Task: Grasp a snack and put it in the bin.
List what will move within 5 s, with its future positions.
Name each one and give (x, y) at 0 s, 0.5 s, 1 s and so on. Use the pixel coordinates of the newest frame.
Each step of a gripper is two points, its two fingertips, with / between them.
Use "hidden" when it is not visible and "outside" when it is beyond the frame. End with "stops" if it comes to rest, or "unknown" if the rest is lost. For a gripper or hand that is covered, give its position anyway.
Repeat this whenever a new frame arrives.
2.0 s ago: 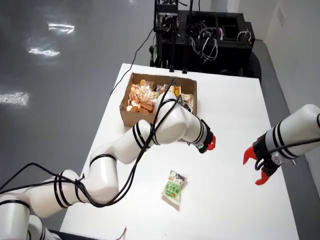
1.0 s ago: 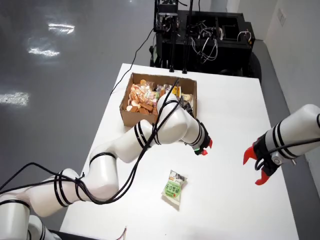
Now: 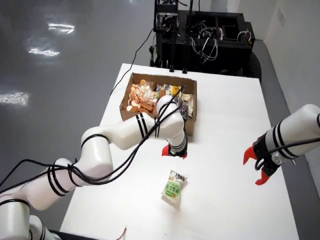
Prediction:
green and white snack bag: (174, 188) (174, 188) (174, 188) (174, 188) (174, 189) (176, 191) (178, 193) (184, 192) (188, 181) (189, 151) (187, 119)
left gripper: (183, 158)/(162, 155) (183, 171)/(162, 166) (182, 184)/(162, 176) (183, 187)/(165, 181) (183, 189)/(167, 184) (184, 191)/(171, 187) (185, 193)/(174, 190) (188, 193)/(179, 190) (191, 182)/(183, 179) (191, 151)/(184, 149) (189, 118)/(182, 116)

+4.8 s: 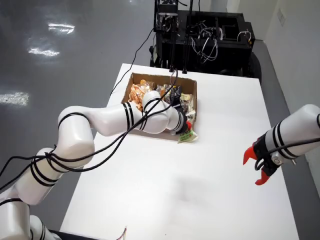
green and white snack bag: (188, 129) (186, 104) (181, 82) (171, 94) (166, 107) (166, 107) (166, 107) hidden hidden hidden hidden
left gripper: (190, 128)/(182, 127) (187, 102)/(180, 101) (182, 79)/(175, 79) (178, 71)/(166, 70) (178, 76)/(162, 75) (179, 87)/(163, 86) (180, 103)/(164, 100) (182, 120)/(167, 115) (182, 139)/(174, 130) (186, 159)/(188, 152) (194, 169)/(199, 163)

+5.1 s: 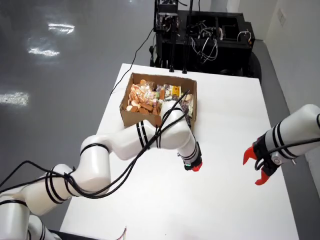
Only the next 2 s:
left gripper: (195, 170)/(201, 164) (202, 169)/(207, 162) (208, 167)/(213, 159) stops

